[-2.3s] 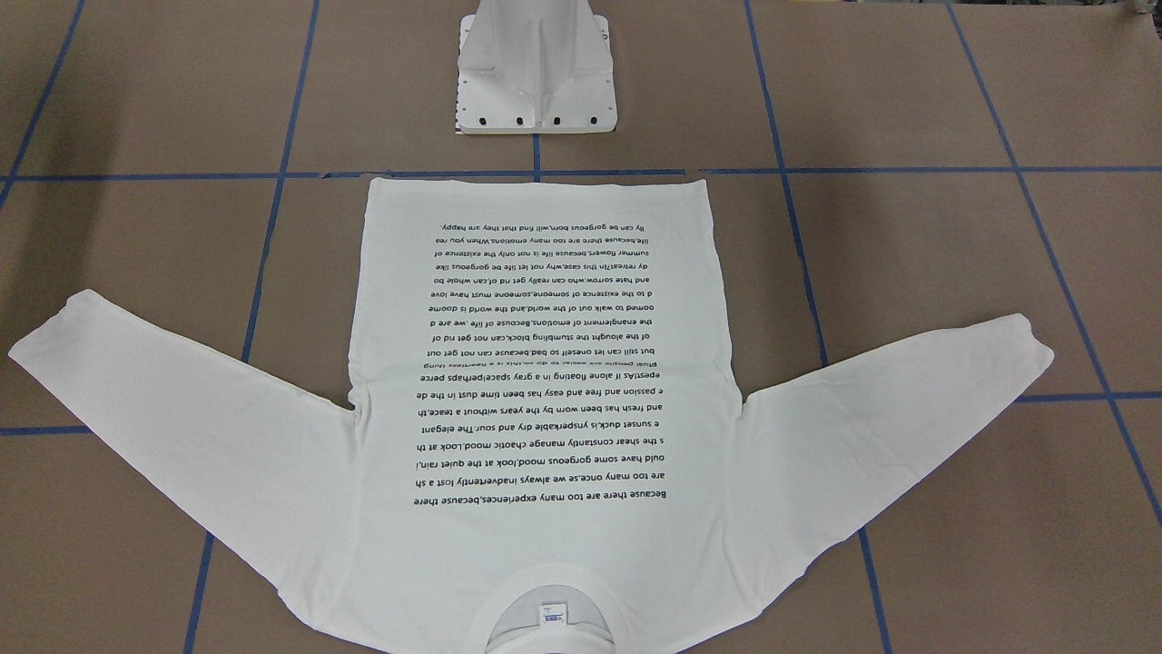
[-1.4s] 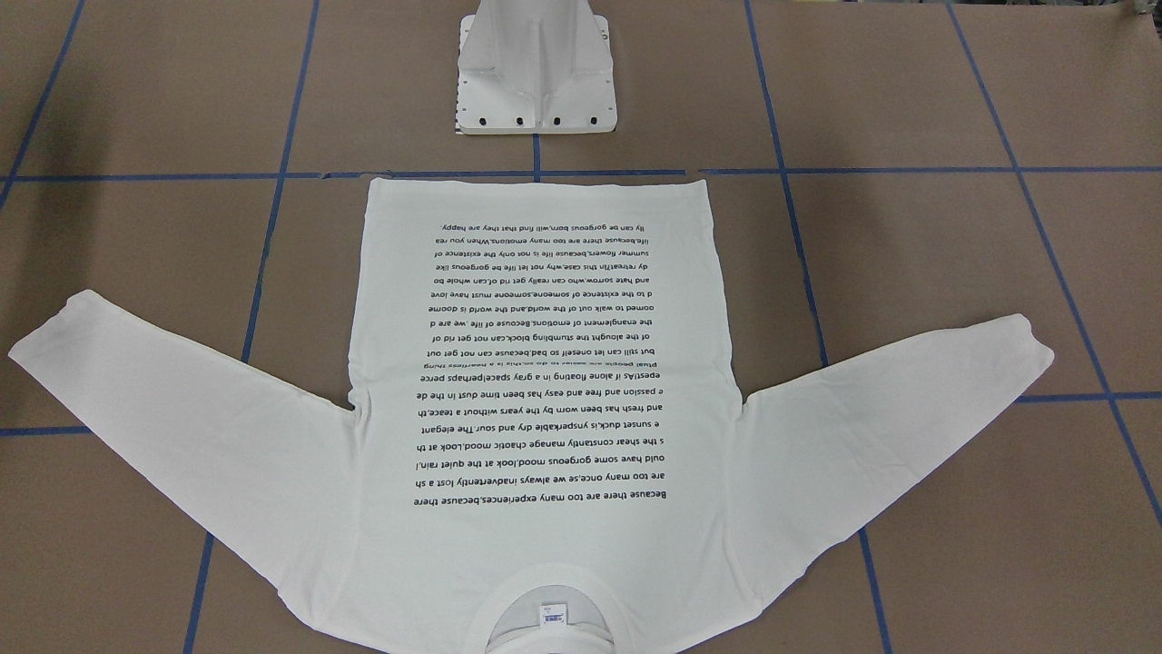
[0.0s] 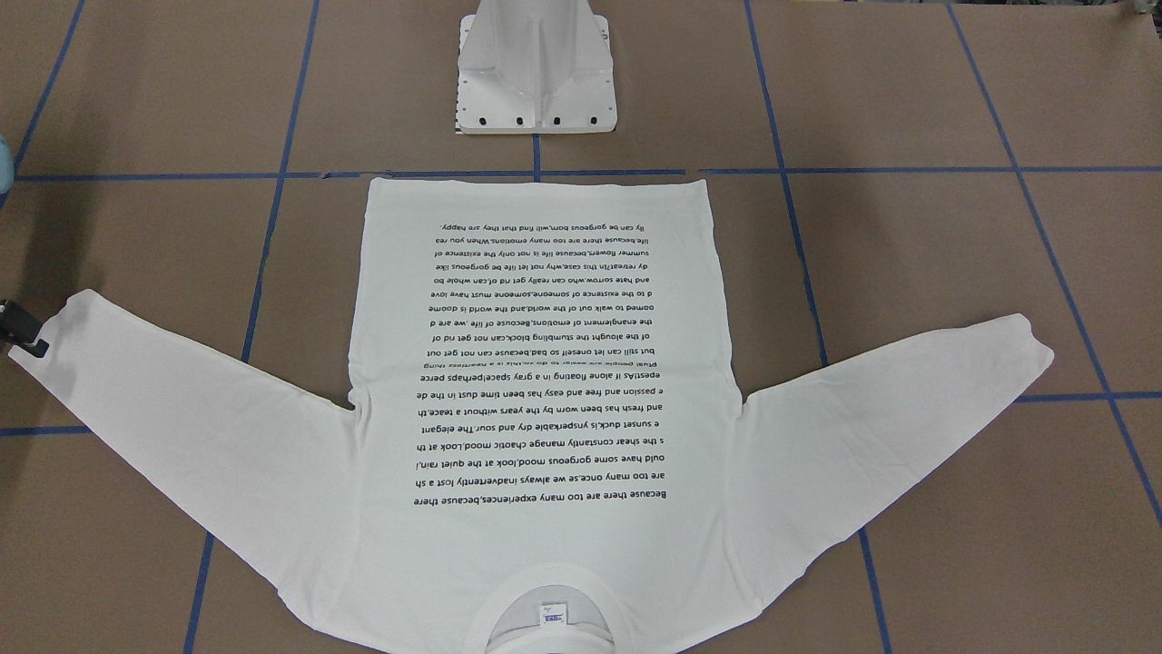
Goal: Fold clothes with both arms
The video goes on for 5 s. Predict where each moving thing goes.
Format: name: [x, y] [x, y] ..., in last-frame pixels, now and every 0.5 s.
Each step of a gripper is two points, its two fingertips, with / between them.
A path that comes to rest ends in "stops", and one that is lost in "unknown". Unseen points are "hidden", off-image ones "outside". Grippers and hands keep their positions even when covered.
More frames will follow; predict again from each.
white long-sleeve printed shirt: [539, 432] [539, 432] [539, 432] [540, 432] [542, 432] [545, 432] [568, 432] [585, 432] [594, 432] stops
robot's right gripper: [44, 353]/outside [46, 352]/[2, 351] [42, 353]/[19, 353] [44, 347]/[42, 347] [61, 338]/[59, 338] [112, 347]/[110, 346] [245, 397]/[243, 396] [499, 433]/[497, 433] [631, 443]/[629, 442] [680, 434]/[678, 434] [726, 427]/[685, 424]

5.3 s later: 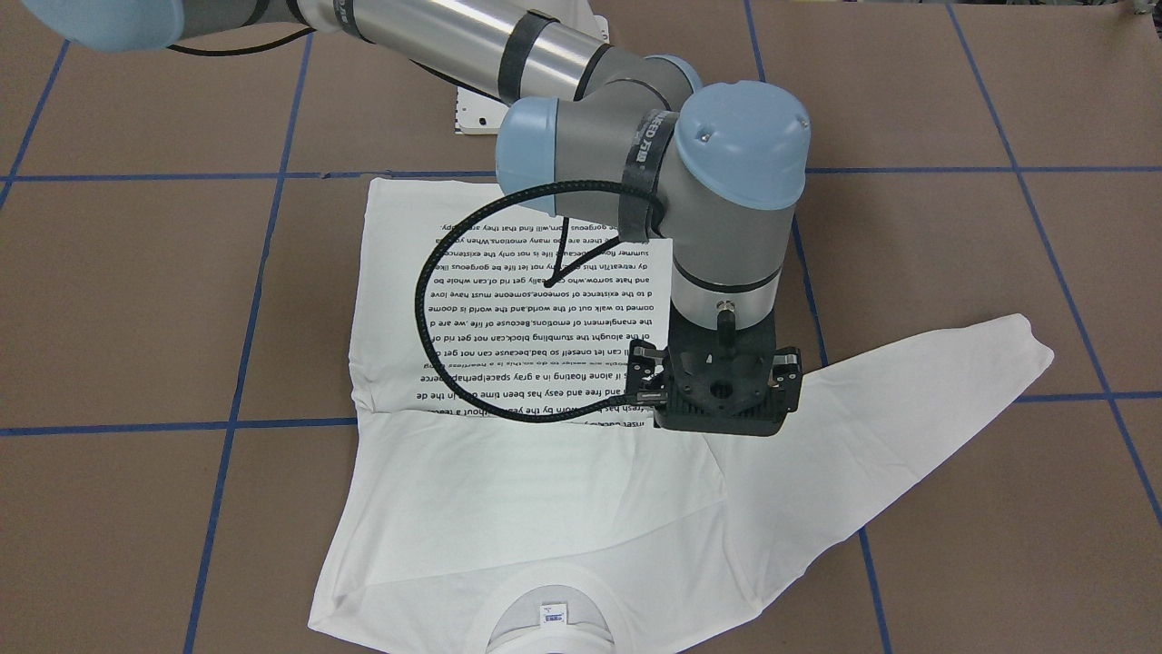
white long-sleeve printed shirt: [596, 432] [596, 432] [596, 432] [596, 432] [596, 432] [596, 432] [596, 432] [596, 432] [595, 432] [589, 432] [571, 432]
robot's left gripper: outside outside outside/[1144, 321] [1120, 314]/[1055, 295] [1066, 310]/[1012, 297] [1044, 315]/[998, 306] [1036, 327]/[990, 319] [1015, 328]/[1001, 325] [992, 324]/[991, 324] [952, 366]/[951, 365] [860, 394]/[858, 393]
robot's right gripper: [747, 427]/[663, 421] [575, 459]/[479, 455] [270, 485]/[169, 498] [17, 430]/outside outside stops

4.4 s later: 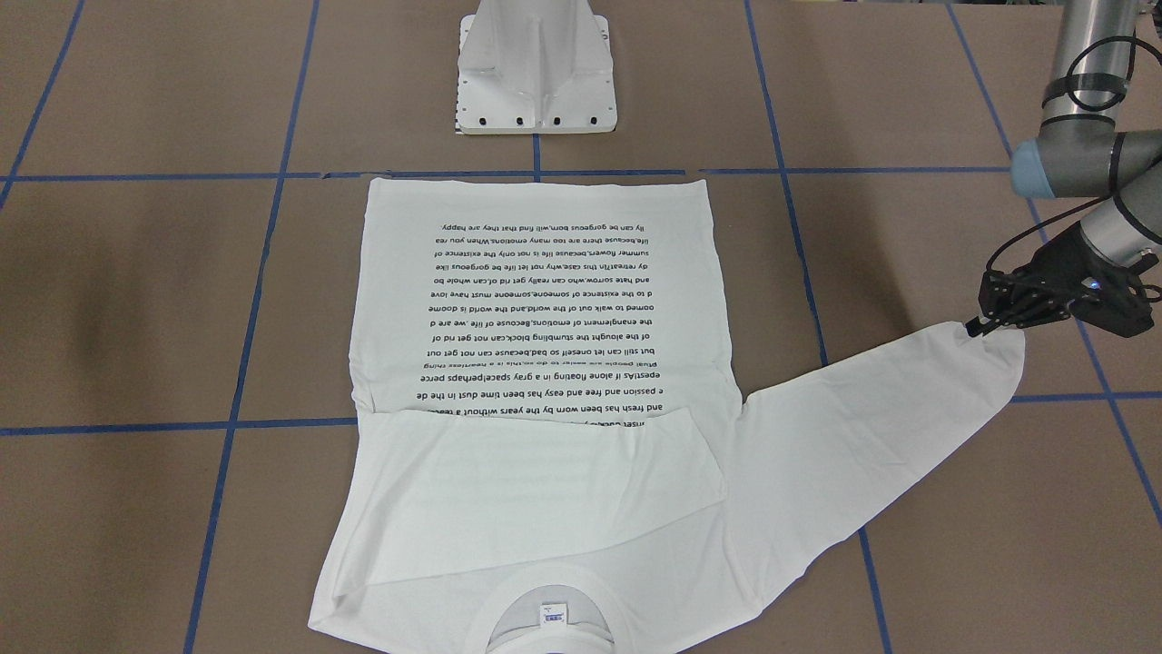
white long-sleeve printed shirt: [594, 432] [576, 432] [559, 430] [543, 425] stops
robot's left gripper: [964, 349]/[963, 348] [890, 393]/[889, 392] [736, 371]/[734, 370] [543, 357]/[541, 356] [443, 331]/[440, 330] [414, 312]/[372, 294] [495, 343]/[427, 312] [657, 398]/[589, 362] [831, 450]/[762, 404] [873, 456]/[804, 409] [875, 456]/[806, 409]
robot's right gripper: outside outside outside outside outside outside [97, 395]/[5, 407] [292, 399]/[208, 402] [456, 422]/[377, 415] [529, 429]/[458, 419] [542, 430]/[476, 421]

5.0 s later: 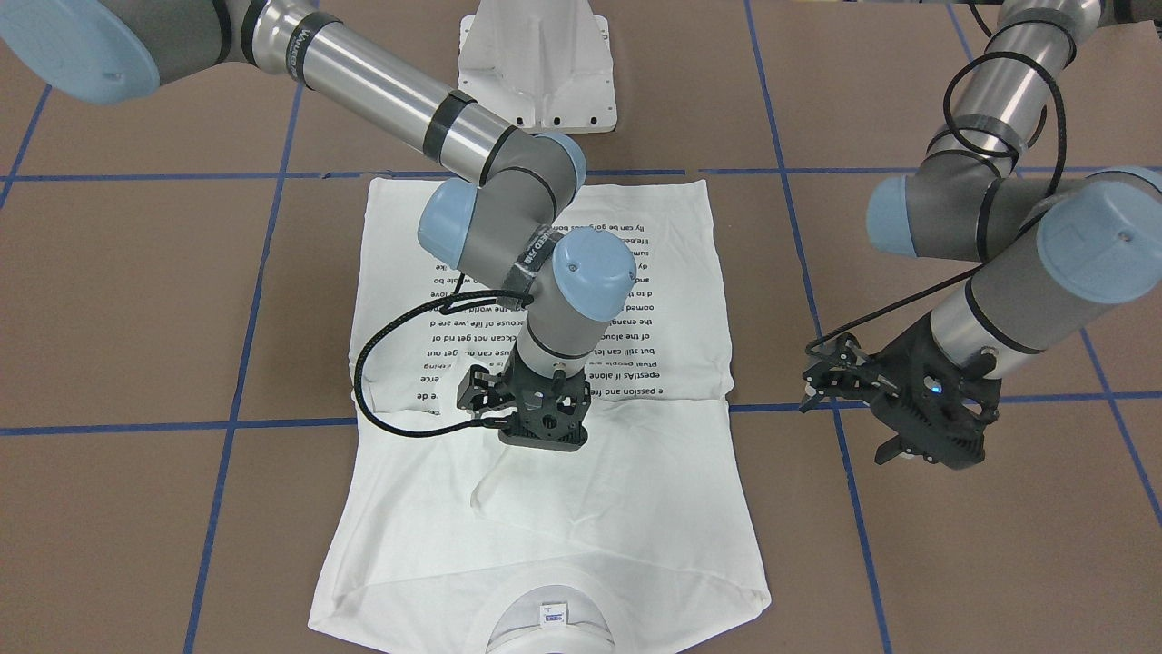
robot's right gripper: [542, 430]/[476, 421] [568, 425]/[505, 421] [562, 425]/[530, 422] [544, 426]/[509, 424] [533, 424]/[498, 422] [528, 417]/[494, 415] [520, 417]/[493, 415] [520, 416]/[500, 414] [517, 415]/[496, 413] [506, 415]/[504, 415] [476, 418]/[474, 418]

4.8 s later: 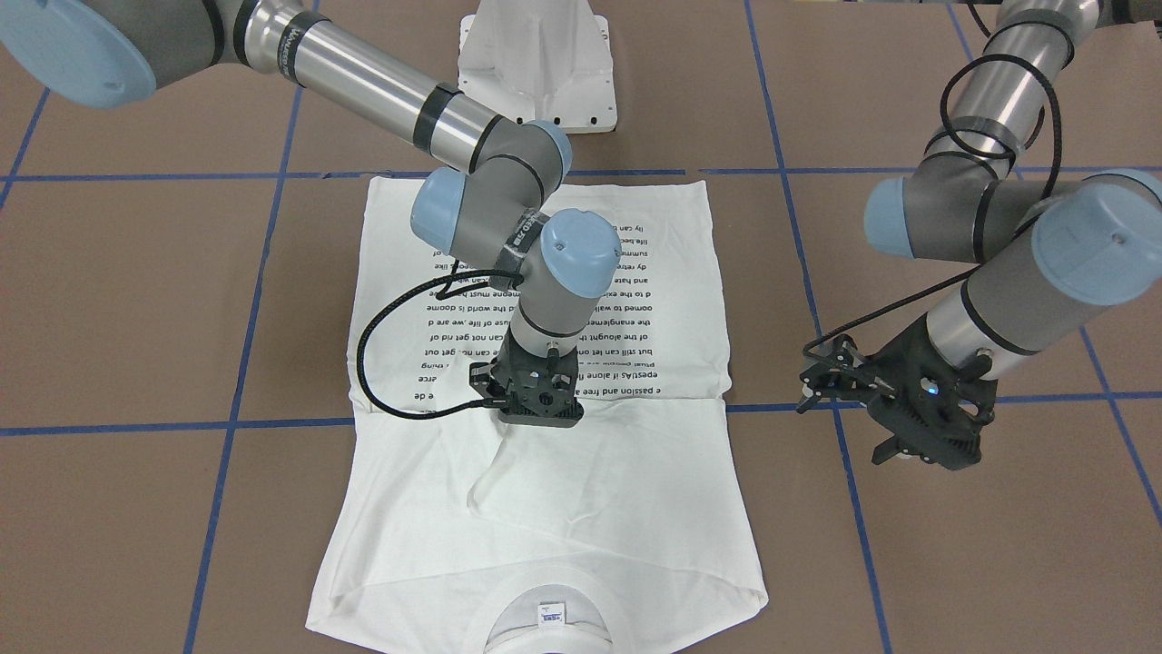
robot's left gripper: [872, 456]/[803, 409] [870, 455]/[802, 409] [868, 455]/[800, 408] [866, 455]/[797, 408] [868, 446]/[798, 403] [846, 353]/[780, 319] [784, 251]/[726, 227] [739, 205]/[690, 191] [723, 195]/[680, 186] [718, 195]/[681, 187] [712, 196]/[683, 190]
robot's right gripper: [502, 416]/[501, 416] [434, 421]/[432, 421] [364, 425]/[363, 425] [346, 433]/[332, 433] [391, 418]/[324, 422] [361, 306]/[290, 308] [378, 204]/[316, 204] [382, 181]/[325, 184] stops

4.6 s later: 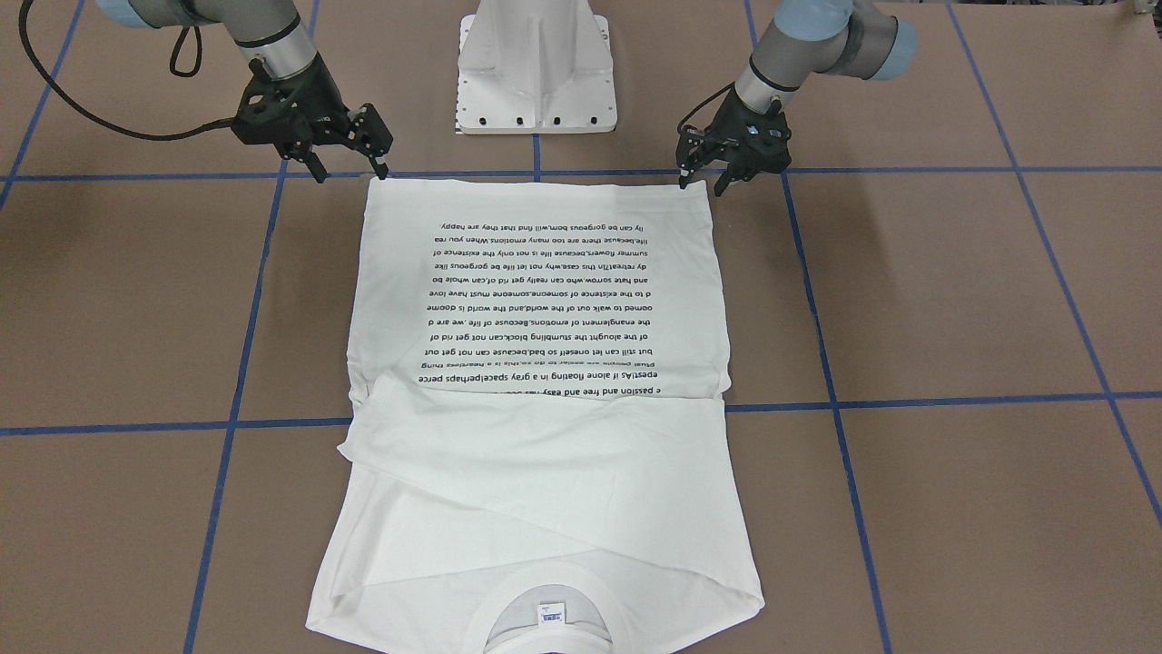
robot's left gripper: [716, 195]/[682, 188] [710, 196]/[682, 190] [693, 193]/[690, 192] [679, 184]/[678, 183] [674, 182]/[672, 182] [671, 178]/[669, 178] stops
robot's right gripper: [383, 179]/[327, 182] [383, 179]/[327, 182] [383, 179]/[327, 181] [387, 170]/[336, 165] [379, 176]/[341, 160] [394, 178]/[363, 160] [395, 183]/[365, 165] [391, 189]/[365, 174] stops

